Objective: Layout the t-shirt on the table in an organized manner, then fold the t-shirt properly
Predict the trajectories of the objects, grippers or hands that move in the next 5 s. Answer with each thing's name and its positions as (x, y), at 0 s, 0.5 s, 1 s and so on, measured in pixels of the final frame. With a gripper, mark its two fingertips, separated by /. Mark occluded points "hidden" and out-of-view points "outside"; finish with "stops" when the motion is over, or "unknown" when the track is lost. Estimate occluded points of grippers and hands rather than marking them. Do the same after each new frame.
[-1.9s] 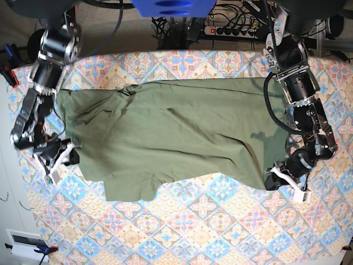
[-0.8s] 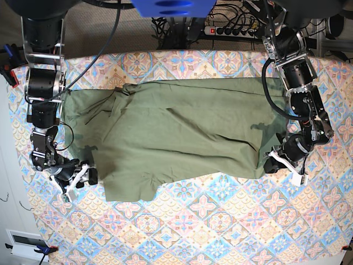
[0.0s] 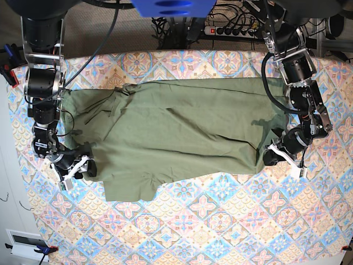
green t-shirt: (172, 132) (172, 132) (173, 134) (174, 136) (171, 131) (168, 126) (165, 121) stops
robot's left gripper: (265, 158)/(264, 158) (265, 158)/(264, 158) (266, 158)/(266, 158) (274, 163)/(273, 163) (287, 165)/(287, 165) (281, 143)/(280, 143) (279, 124)/(278, 124) (268, 111)/(267, 111) (270, 106)/(266, 104) (278, 115)/(267, 114) (281, 115)/(273, 116)
robot's right gripper: (95, 169)/(84, 171) (92, 168)/(87, 168) (88, 183)/(87, 184) (79, 178)/(77, 178) (75, 163)/(74, 163) (70, 159)/(69, 159) (66, 151)/(65, 151) (53, 135)/(52, 135) (55, 132)/(52, 133) (57, 153)/(49, 156) (81, 177)/(70, 181)

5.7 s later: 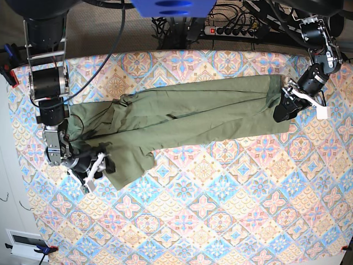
green t-shirt: (167, 122) (168, 122) (169, 121) (172, 118) (174, 116) (175, 115) (175, 115) (180, 115) (193, 115) (204, 115) (202, 116)
robot's left gripper: (281, 115)/(273, 116) (281, 115)/(273, 116) (281, 113)/(273, 114) (281, 113)/(272, 114) (281, 114)/(273, 114) (285, 114)/(276, 114) (299, 112)/(288, 111) (284, 106)/(272, 107) (257, 103)/(251, 103) (300, 106)/(299, 106) (282, 107)/(281, 107)
robot's right gripper: (114, 168)/(103, 172) (109, 160)/(99, 165) (116, 161)/(115, 161) (98, 151)/(97, 151) (78, 131)/(77, 132) (75, 112)/(68, 117) (63, 119)/(52, 125) (67, 119)/(56, 124) (67, 120)/(56, 125) (69, 120)/(58, 125) (73, 121)/(63, 126)

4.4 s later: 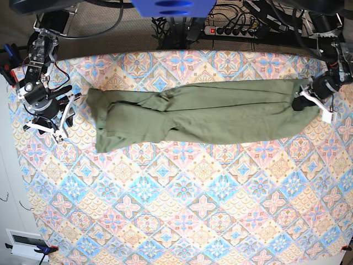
green t-shirt: (204, 115) (202, 116) (193, 116) (188, 116) stops
robot's left gripper: (292, 104)/(291, 104) (295, 109)/(294, 109) (243, 120)/(241, 120) (216, 113)/(203, 110) (228, 120)/(218, 115) (263, 117)/(254, 117) (205, 130)/(195, 128) (215, 112)/(204, 109) (232, 90)/(221, 86) (246, 96)/(234, 90) (250, 98)/(238, 93)
robot's right gripper: (67, 120)/(56, 125) (73, 121)/(63, 126) (73, 121)/(63, 126) (73, 121)/(62, 127) (70, 122)/(59, 127) (69, 122)/(58, 127) (70, 122)/(59, 127) (66, 122)/(55, 127) (76, 115)/(66, 120) (101, 118)/(91, 121) (123, 111)/(108, 115)

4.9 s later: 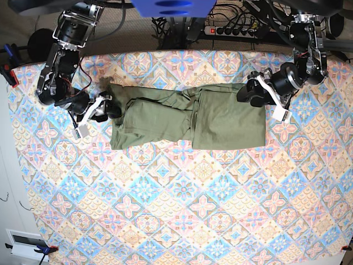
green t-shirt: (187, 117) (187, 117) (187, 117) (187, 117) (185, 117) (177, 119) (169, 120) (158, 122) (183, 123) (200, 123) (200, 122)
robot's left gripper: (250, 98)/(238, 93) (251, 97)/(240, 93) (251, 97)/(240, 93) (251, 100)/(240, 96) (252, 101)/(240, 97) (252, 107)/(240, 102) (259, 114)/(248, 111) (260, 114)/(250, 111) (253, 109)/(253, 109) (247, 102)/(247, 102) (247, 103)/(247, 103)
robot's right gripper: (119, 109)/(107, 112) (130, 116)/(114, 119) (133, 119)/(118, 119) (121, 121)/(104, 124) (134, 114)/(118, 117) (150, 107)/(137, 112) (130, 110)/(128, 110) (101, 121)/(100, 122) (157, 128)/(155, 130) (178, 125)/(176, 127) (210, 111)/(203, 126)

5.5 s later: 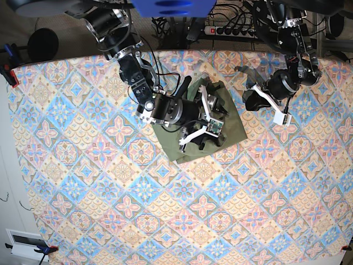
green t-shirt: (200, 121) (200, 121) (199, 121) (199, 120) (199, 120) (199, 120) (199, 120) (199, 120) (198, 121) (220, 125) (227, 121)
robot's left gripper: (247, 103)/(247, 103) (247, 102)/(246, 102) (246, 102)/(246, 102) (249, 112)/(248, 112) (231, 97)/(224, 94) (242, 123)/(229, 122) (238, 122)/(225, 122) (223, 126)/(212, 128) (211, 129)/(210, 129) (237, 134)/(237, 134) (242, 119)/(241, 119)
robot's right gripper: (218, 117)/(211, 132) (197, 121)/(187, 134) (220, 125)/(212, 137) (226, 155)/(217, 168) (189, 167)/(189, 167) (186, 169)/(186, 169) (178, 169)/(178, 169) stops

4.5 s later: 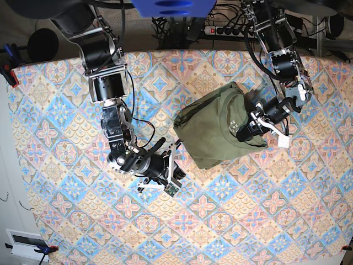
green t-shirt: (220, 125) (227, 121) (228, 121) (231, 116) (234, 112) (237, 111) (237, 111) (236, 111) (237, 112) (234, 116) (224, 124)
robot's left gripper: (237, 134)/(237, 134) (242, 119)/(241, 119) (242, 117)/(241, 117) (245, 109)/(245, 110) (260, 106)/(258, 107) (264, 97)/(259, 99) (273, 95)/(260, 98) (256, 75)/(256, 75) (242, 81)/(242, 81) (248, 102)/(248, 102) (254, 130)/(254, 130)
robot's right gripper: (178, 170)/(178, 170) (181, 168)/(180, 168) (218, 132)/(218, 133) (215, 135)/(215, 135) (215, 135)/(215, 135) (215, 136)/(214, 136) (216, 133)/(216, 134) (217, 158)/(217, 158) (210, 138)/(210, 138) (192, 126)/(192, 126) (161, 125)/(161, 125)

